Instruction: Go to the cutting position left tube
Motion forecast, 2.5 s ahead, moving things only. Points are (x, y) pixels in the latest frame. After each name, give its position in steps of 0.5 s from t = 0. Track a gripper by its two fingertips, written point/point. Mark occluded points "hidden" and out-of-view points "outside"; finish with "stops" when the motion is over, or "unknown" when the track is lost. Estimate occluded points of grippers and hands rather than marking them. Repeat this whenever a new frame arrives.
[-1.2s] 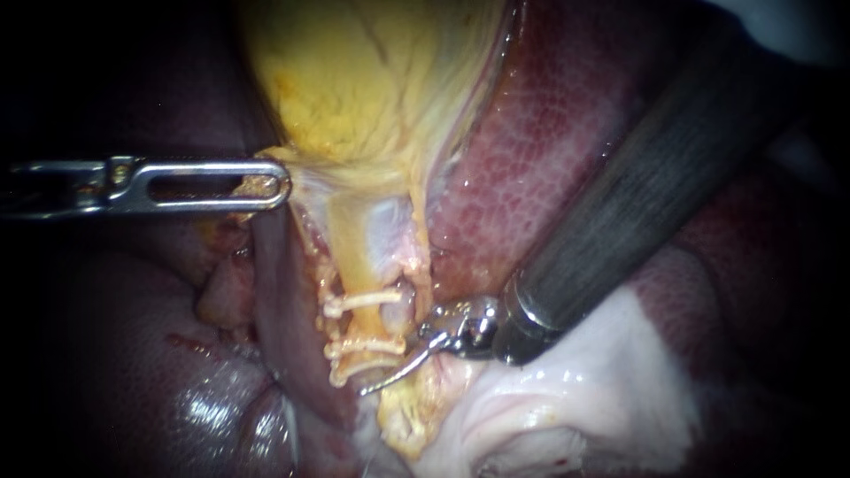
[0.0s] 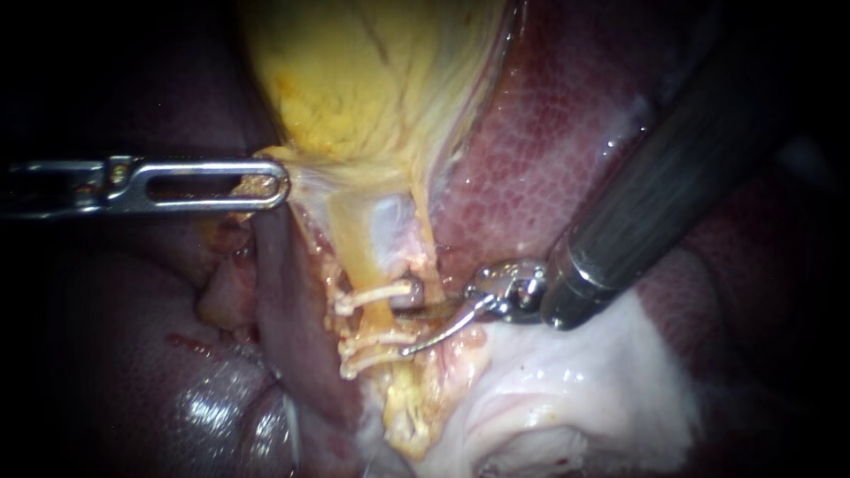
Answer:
right gripper: (400, 353)/(392, 311) (390, 350)/(380, 309) (371, 352)/(364, 311) (357, 376)/(348, 329) (324, 374)/(317, 325) (320, 369)/(309, 321)

